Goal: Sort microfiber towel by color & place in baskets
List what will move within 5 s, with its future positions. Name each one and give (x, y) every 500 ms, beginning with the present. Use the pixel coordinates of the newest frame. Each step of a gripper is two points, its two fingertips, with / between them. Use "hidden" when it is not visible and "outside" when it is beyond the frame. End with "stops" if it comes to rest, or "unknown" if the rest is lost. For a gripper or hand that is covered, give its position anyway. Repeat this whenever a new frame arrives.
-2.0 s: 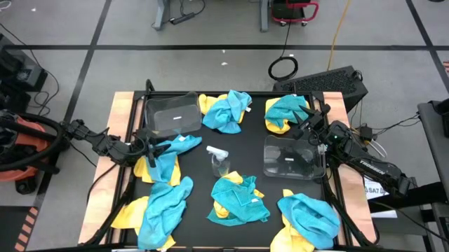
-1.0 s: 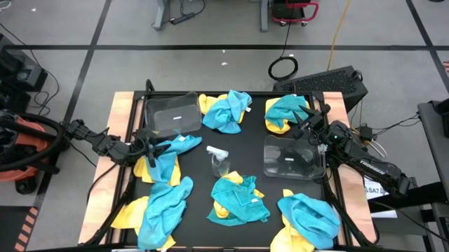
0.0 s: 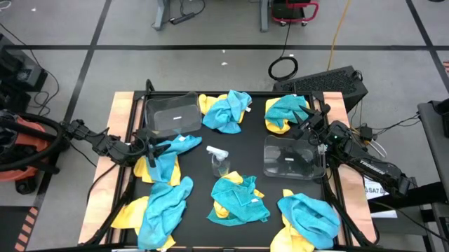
robot's right gripper: (293, 111)/(298, 106) (293, 111)/(298, 106) (294, 109)/(299, 104) (310, 100)/(314, 95) (305, 88)/(311, 82) (287, 87)/(295, 76) (280, 99)/(286, 87) (280, 114)/(284, 103) (280, 118)/(282, 106) stops

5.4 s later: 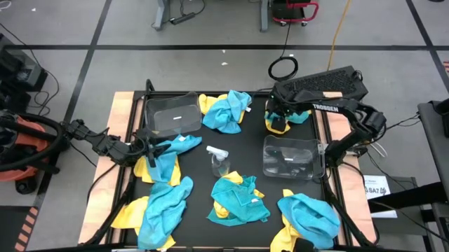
teal towel: (287, 111) (286, 111) (280, 110) (269, 107) (279, 112) (297, 124) (296, 124) (295, 124) (295, 123) (295, 122) (275, 106)
yellow towel: (282, 115) (280, 115) (274, 115) (261, 113) (265, 118) (277, 125) stops
robot's left gripper: (169, 139)/(171, 145) (169, 139)/(171, 145) (169, 138)/(171, 145) (168, 136)/(171, 143) (168, 134)/(170, 141) (167, 132)/(169, 139) (165, 129)/(169, 136) (164, 127)/(168, 134) (162, 125)/(167, 132) (161, 123)/(166, 129) (159, 118)/(163, 127)
robot's right gripper: (275, 119)/(278, 109) (276, 117)/(276, 117) (268, 110)/(268, 110) (258, 103)/(258, 103) (270, 103)/(270, 103) (289, 119)/(289, 117) (288, 122)/(289, 117) (284, 118)/(286, 113) (285, 122)/(286, 118) (287, 114)/(287, 114) (277, 89)/(277, 89)

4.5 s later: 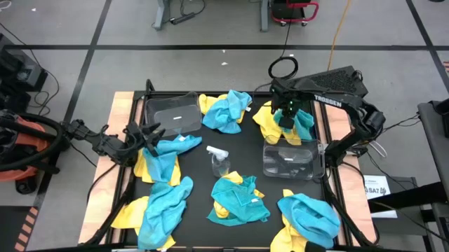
teal towel: (295, 122) (275, 106) (254, 94) (240, 104) (232, 116) (234, 123) (232, 118) (230, 113) (207, 111) (176, 111) (168, 114)
robot's left gripper: (161, 123)/(166, 129) (159, 118)/(163, 127) (166, 109)/(174, 123) (193, 95)/(201, 112) (226, 95)/(229, 113) (235, 109)/(230, 126) (238, 107)/(234, 124) (236, 115)/(236, 116) (213, 100)/(213, 101) (185, 105)/(185, 106) (176, 109)/(176, 110)
robot's right gripper: (287, 114)/(287, 114) (277, 89)/(277, 89) (258, 80)/(258, 80) (239, 93)/(239, 93) (233, 103)/(233, 103) (233, 106)/(233, 106) (228, 104)/(228, 104) (229, 101)/(228, 101) (251, 101)/(250, 89) (259, 104)/(259, 91) (259, 107)/(259, 94)

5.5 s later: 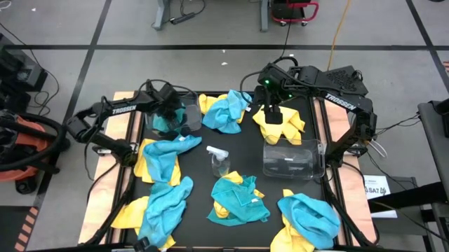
robot's left gripper: (173, 113)/(175, 116) (171, 106)/(177, 116) (175, 98)/(181, 108) (177, 94)/(181, 107) (177, 108)/(177, 123) (178, 113)/(177, 129) (172, 123)/(171, 137) (167, 131)/(166, 145) (165, 140)/(163, 153) (167, 146)/(164, 158) (168, 149)/(166, 160)
robot's right gripper: (262, 110)/(262, 97) (264, 111)/(264, 99) (264, 112)/(264, 99) (264, 111)/(263, 99) (264, 112)/(263, 99) (263, 113)/(263, 101) (269, 116)/(269, 104) stops

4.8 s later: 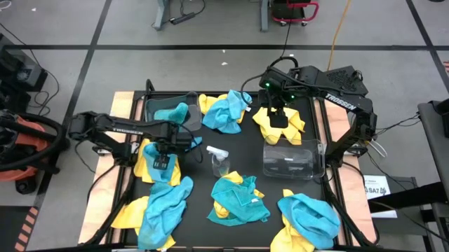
light blue towel: (168, 155) (168, 154) (168, 154) (175, 146) (183, 129) (178, 105) (174, 110) (175, 113) (176, 117) stops
robot's left gripper: (166, 148)/(164, 159) (169, 148)/(167, 157) (167, 152)/(167, 153) (175, 146)/(175, 146) (178, 126)/(178, 126) (171, 99)/(171, 99) (167, 101)/(167, 101) (170, 103)/(170, 103) (179, 112)/(179, 113) (187, 116)/(187, 117) (189, 113)/(190, 122)

